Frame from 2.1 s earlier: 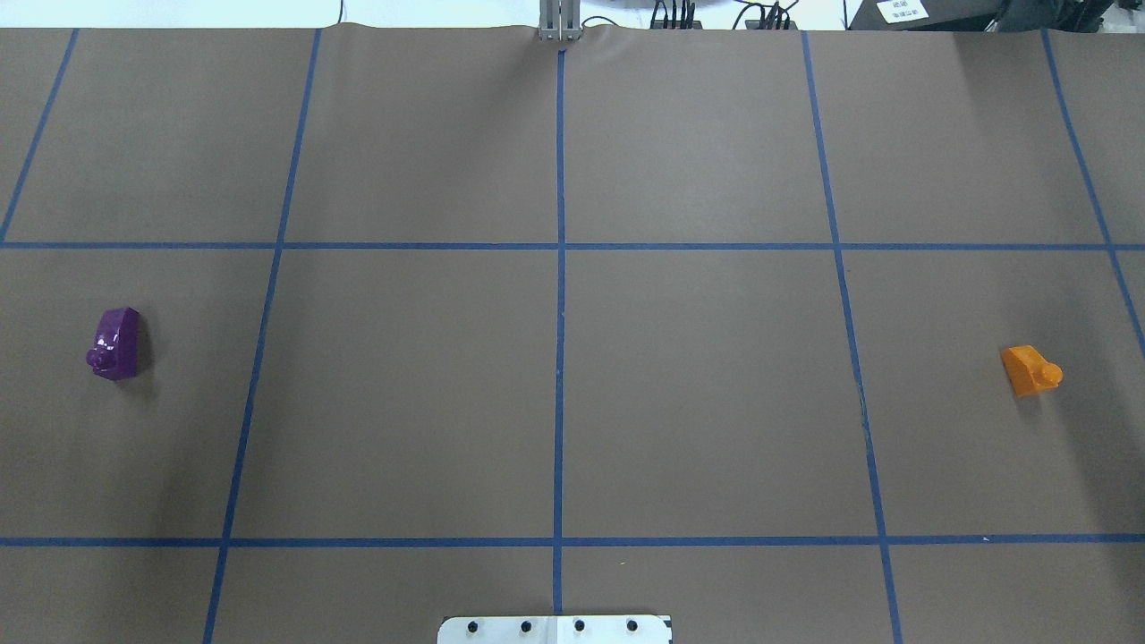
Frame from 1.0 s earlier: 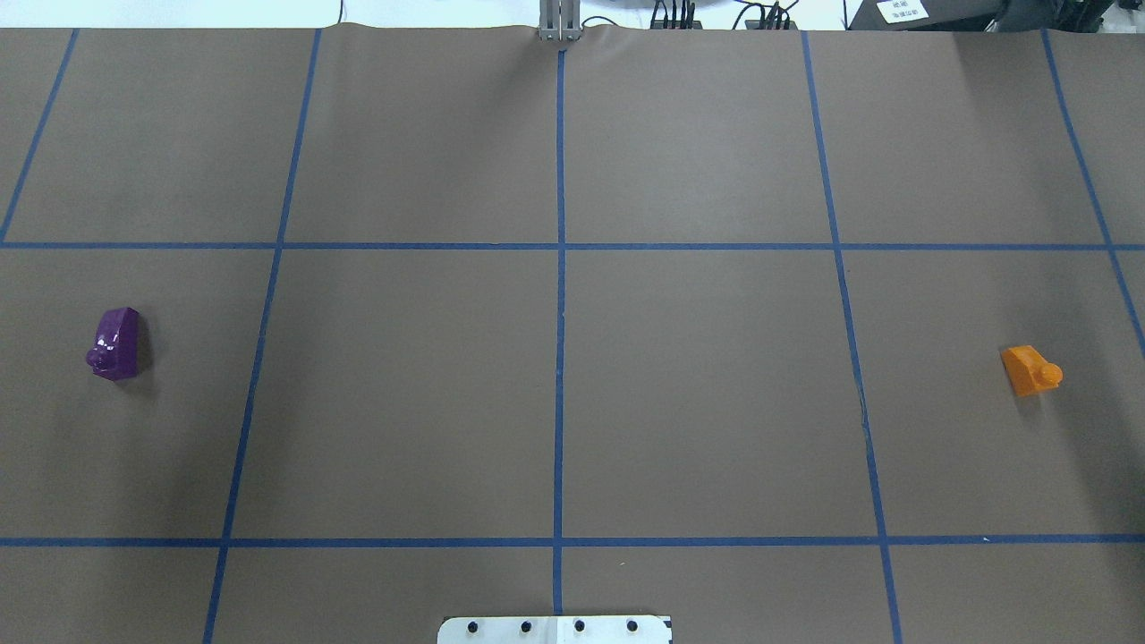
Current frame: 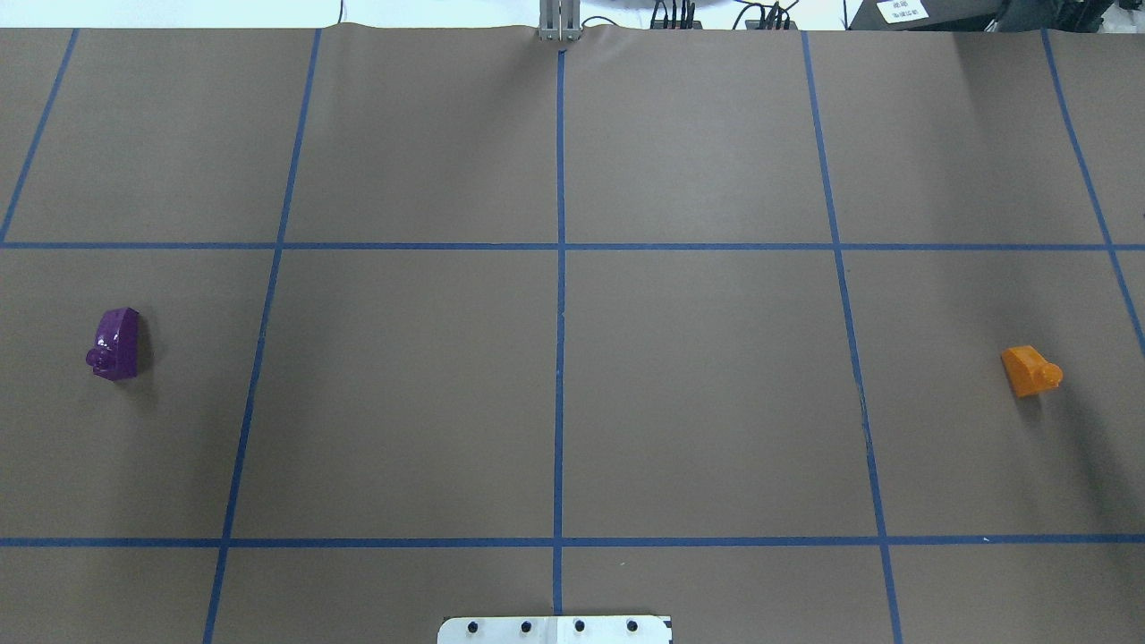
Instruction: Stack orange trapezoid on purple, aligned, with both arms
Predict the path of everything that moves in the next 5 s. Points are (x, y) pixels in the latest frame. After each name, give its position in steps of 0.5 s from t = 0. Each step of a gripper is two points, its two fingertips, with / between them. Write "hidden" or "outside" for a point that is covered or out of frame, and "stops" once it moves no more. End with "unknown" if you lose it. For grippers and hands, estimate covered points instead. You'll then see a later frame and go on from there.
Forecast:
purple trapezoid block: (114, 343) (114, 343) (114, 343) (114, 343) (115, 343) (117, 343) (122, 341) (206, 340) (337, 340) (445, 347) (525, 362)
robot's left gripper: outside outside/(16, 228) (53, 301)/(120, 300) (72, 333)/(136, 335) (98, 342)/(133, 344) (102, 346)/(133, 347) (106, 348)/(132, 349) (144, 330)/(170, 331) (301, 312)/(328, 315) (473, 374)/(501, 376) (548, 380)/(575, 380)
robot's right gripper: outside (1089, 234)/(1143, 203) (1091, 235)/outside (1092, 234)/outside (1092, 234)/outside (1093, 235)/outside (1093, 237)/outside (1094, 240)/outside (1096, 242)/outside stops

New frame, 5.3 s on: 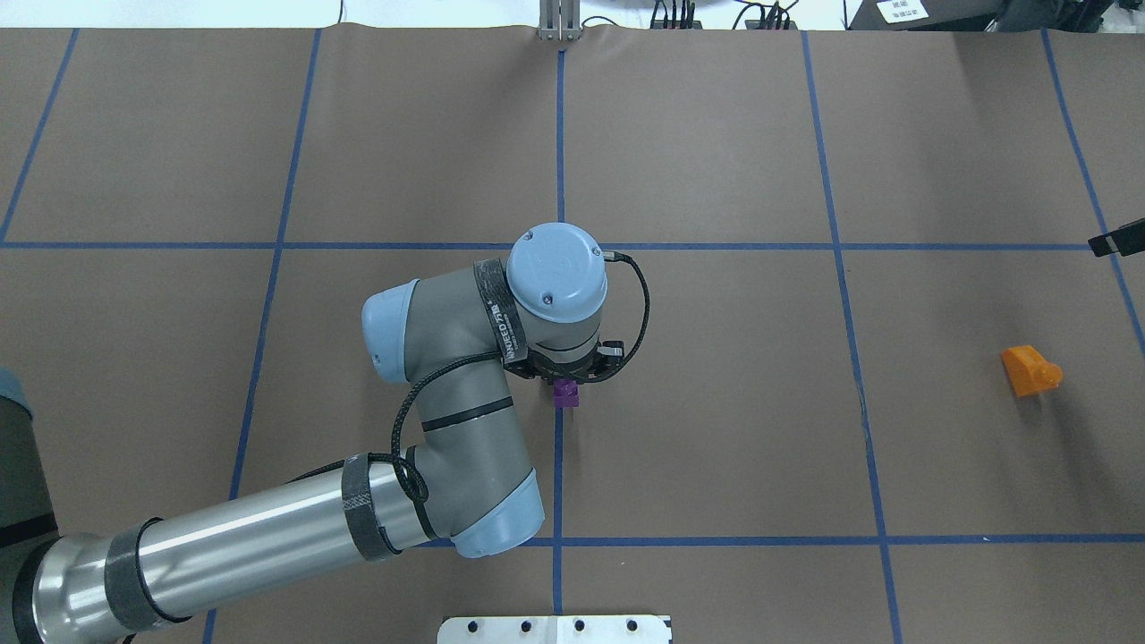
robot's left gripper: (555, 377)/(581, 377) (554, 375)/(579, 375) (554, 378)/(580, 378) (554, 379)/(580, 380) (525, 354)/(594, 355) (338, 291)/(415, 311) (30, 172)/(102, 213) outside stops
robot's right gripper: (1096, 247)/outside (1096, 247)/outside (1095, 248)/outside (1096, 248)/outside (1100, 250)/outside (1130, 295)/outside (1077, 341)/(1140, 330) (1016, 359)/(1076, 347) (1014, 369)/(1063, 359) (1018, 378)/(1049, 371) (1016, 377)/(1037, 372)

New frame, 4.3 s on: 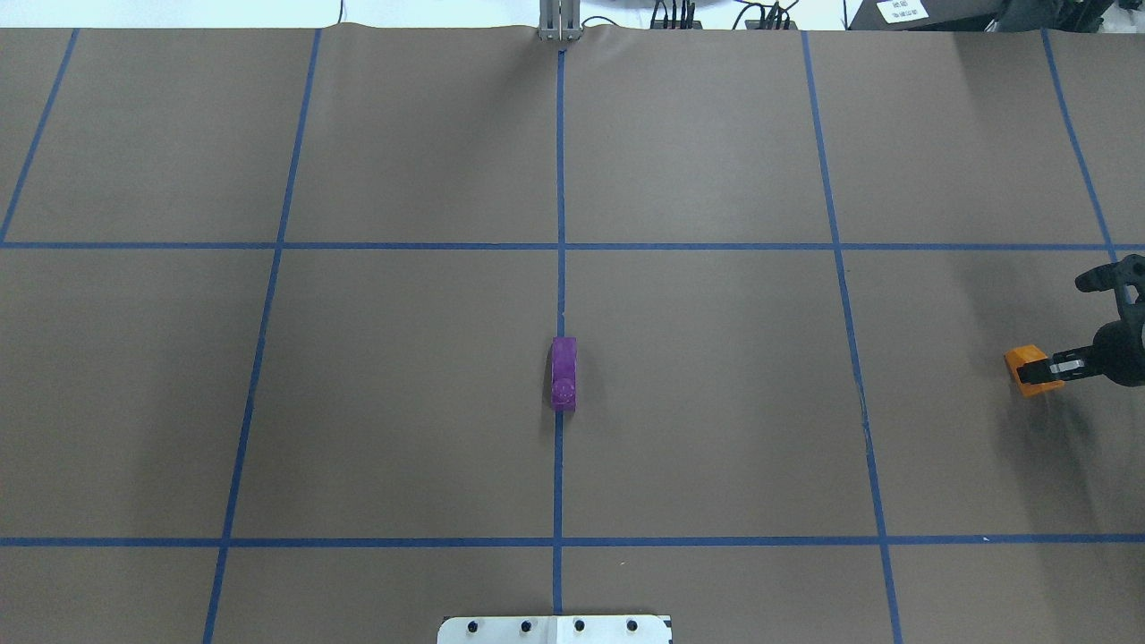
orange trapezoid block: (1034, 370) (1028, 368) (1018, 362) (925, 311) (744, 275) (627, 305) (571, 338) (565, 364) (566, 371) stops
robot's right gripper: (1019, 375)/(1053, 368) (1019, 378)/(1040, 373) (993, 361)/(1014, 356) (898, 293)/(922, 289) (727, 275)/(753, 274) (603, 306)/(631, 307) (548, 338)/(576, 339) (550, 367)/(577, 367) (553, 373)/(579, 373) stops

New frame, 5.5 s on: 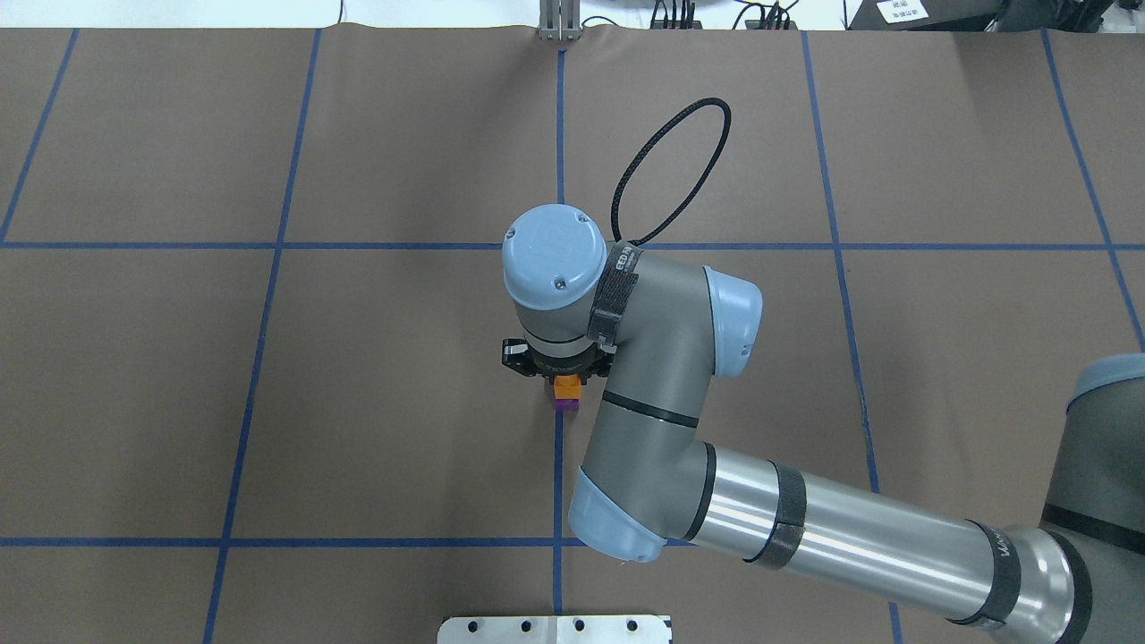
robot's right gripper: (555, 377)/(581, 377) (554, 378)/(580, 378) (552, 380)/(578, 379) (553, 387)/(578, 386) (553, 390)/(579, 388) (544, 386)/(593, 382) (532, 364)/(604, 360) (612, 276)/(685, 269) (825, 186)/(900, 169) (1056, 165)/(1127, 141) outside

